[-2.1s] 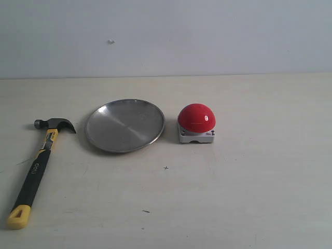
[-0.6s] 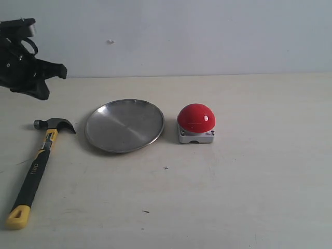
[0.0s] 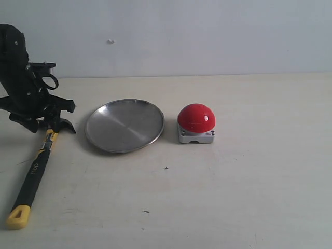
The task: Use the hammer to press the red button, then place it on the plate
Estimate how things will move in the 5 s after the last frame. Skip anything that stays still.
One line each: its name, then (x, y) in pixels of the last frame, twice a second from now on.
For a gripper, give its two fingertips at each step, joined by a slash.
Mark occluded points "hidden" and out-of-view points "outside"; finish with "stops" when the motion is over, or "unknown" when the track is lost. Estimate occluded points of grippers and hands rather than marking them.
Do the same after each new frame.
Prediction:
black and yellow claw hammer: (36, 170) (36, 170) (37, 166) (39, 161) (29, 145) (18, 129) (28, 117) (46, 103) (49, 92) (42, 90) (45, 96)
robot's left gripper: (37, 131)/(60, 131) (42, 144)/(65, 145) (46, 147)/(59, 147) (51, 138)/(64, 138) (40, 115)/(54, 115) (32, 83)/(46, 81) (40, 67)/(53, 65) (60, 50)/(70, 48) (61, 33)/(71, 28) (37, 45)/(49, 41) (42, 48)/(55, 47)
robot's right gripper: outside outside outside outside outside outside outside outside outside (182, 122)/(182, 122) (82, 124)/(98, 118)

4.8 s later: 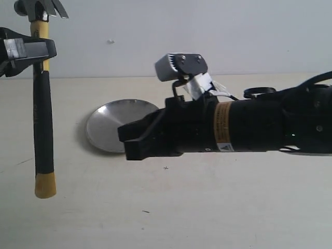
black and yellow claw hammer: (43, 92) (49, 102) (54, 103) (56, 104) (56, 104) (55, 103) (55, 104) (56, 110) (57, 115) (74, 116) (127, 95)
robot's left gripper: (42, 46)/(54, 44) (53, 62)/(66, 61) (61, 62)/(72, 61) (61, 62)/(73, 61) (61, 62)/(73, 61) (61, 62)/(73, 61) (61, 62)/(73, 61) (58, 60)/(75, 58) (54, 58)/(78, 55) (46, 45)/(71, 42) (41, 31)/(54, 29)
robot's right gripper: (119, 134)/(120, 134) (40, 139)/(79, 123) (39, 123)/(75, 116) (22, 128)/(64, 120) (29, 129)/(67, 124) (19, 138)/(54, 131) (29, 133)/(47, 130) (32, 138)/(49, 135) (35, 142)/(52, 139) (60, 133)/(75, 131) (100, 102)/(113, 101)

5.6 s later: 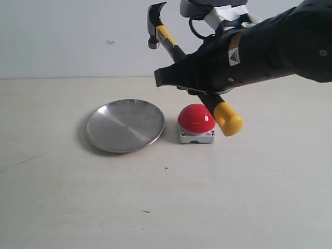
black and yellow claw hammer: (189, 70) (226, 85) (242, 110) (236, 115) (238, 105) (240, 121) (222, 120) (165, 59) (151, 78) (137, 98) (126, 114)
robot's right gripper: (176, 80)/(190, 78) (211, 100)/(225, 95) (232, 113)/(247, 108) (219, 117)/(231, 115) (221, 122)/(233, 119) (224, 142)/(237, 139) (221, 114)/(233, 112) (145, 68)/(155, 72) (117, 83)/(124, 91) (111, 104)/(116, 113) (113, 110)/(117, 120)

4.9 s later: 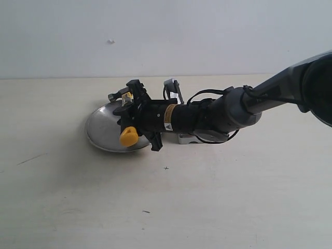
black and yellow claw hammer: (126, 114) (125, 115) (125, 115) (125, 115) (125, 118) (125, 121) (127, 121) (132, 117) (135, 113) (134, 109) (134, 109)
robot's right gripper: (115, 110)/(119, 120) (113, 110)/(117, 120) (113, 110)/(117, 120) (113, 111)/(117, 120) (108, 104)/(116, 123) (102, 109)/(112, 129) (108, 119)/(123, 134) (125, 114)/(142, 126) (119, 119)/(136, 128) (138, 112)/(150, 115) (121, 104)/(143, 113)

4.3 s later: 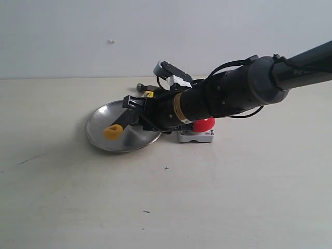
black and yellow claw hammer: (134, 109) (134, 109) (131, 109) (127, 109) (126, 113) (127, 119) (128, 125) stops
robot's right gripper: (128, 120)/(142, 125) (121, 97)/(142, 103) (111, 110)/(130, 121) (113, 113)/(127, 123) (95, 120)/(106, 127) (124, 118)/(133, 124) (128, 131)/(144, 139) (137, 114)/(153, 117) (172, 112)/(172, 112) (187, 115)/(187, 114) (194, 99)/(194, 99)

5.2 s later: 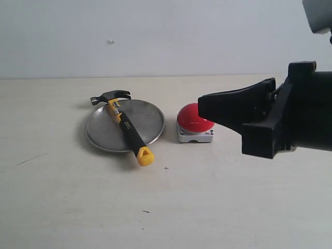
robot's right gripper: (197, 106)/(197, 106) (269, 122)/(269, 122) (320, 132)/(320, 132) outside outside outside outside outside outside stops

